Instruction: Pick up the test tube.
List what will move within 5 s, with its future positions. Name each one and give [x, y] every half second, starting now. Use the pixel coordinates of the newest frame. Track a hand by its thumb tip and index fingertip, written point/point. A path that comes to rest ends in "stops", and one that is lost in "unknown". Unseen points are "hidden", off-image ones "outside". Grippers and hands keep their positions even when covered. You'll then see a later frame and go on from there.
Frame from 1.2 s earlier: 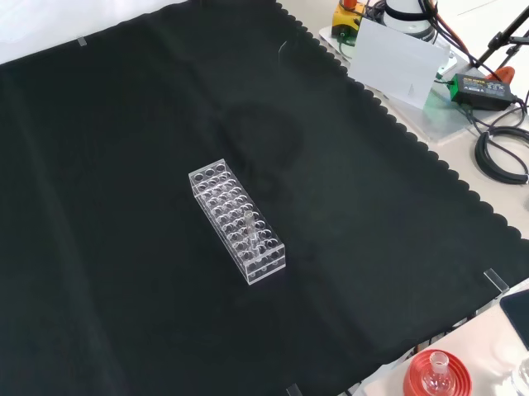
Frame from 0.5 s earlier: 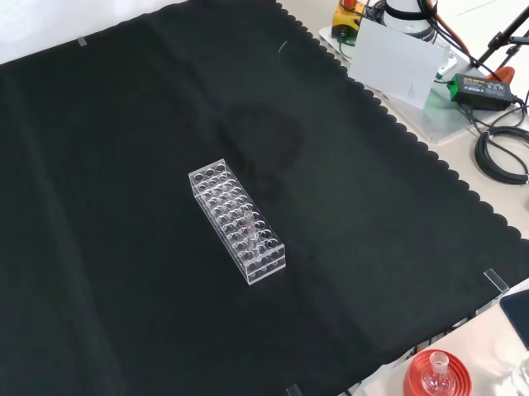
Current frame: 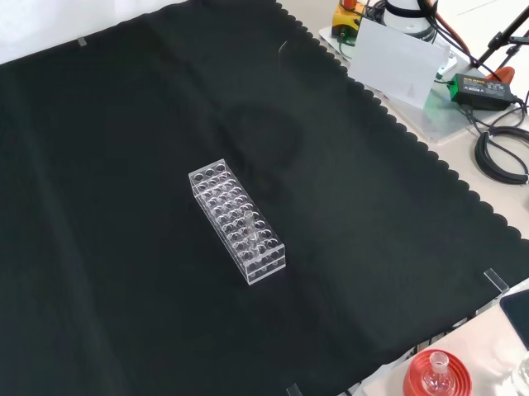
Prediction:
white five-fingered robot hand: outside outside outside outside outside [239, 42]/[181, 41] [249, 83]/[194, 90] [261, 123]/[211, 136] [269, 173]/[225, 191] [273, 204]/[235, 223] [271, 213]/[240, 230]

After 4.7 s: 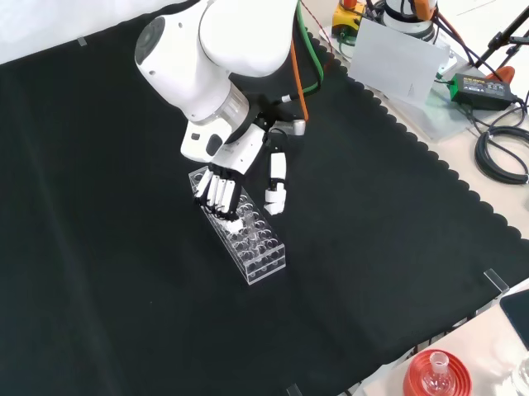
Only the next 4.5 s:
white five-fingered robot hand: [273, 212]/[238, 230] [270, 213]/[241, 230] [269, 215]/[243, 230] [268, 217]/[245, 231] [267, 219]/[248, 231] [267, 221]/[251, 230] [265, 221]/[249, 229] [263, 219]/[247, 227] [261, 216]/[245, 223] [260, 214]/[245, 221]

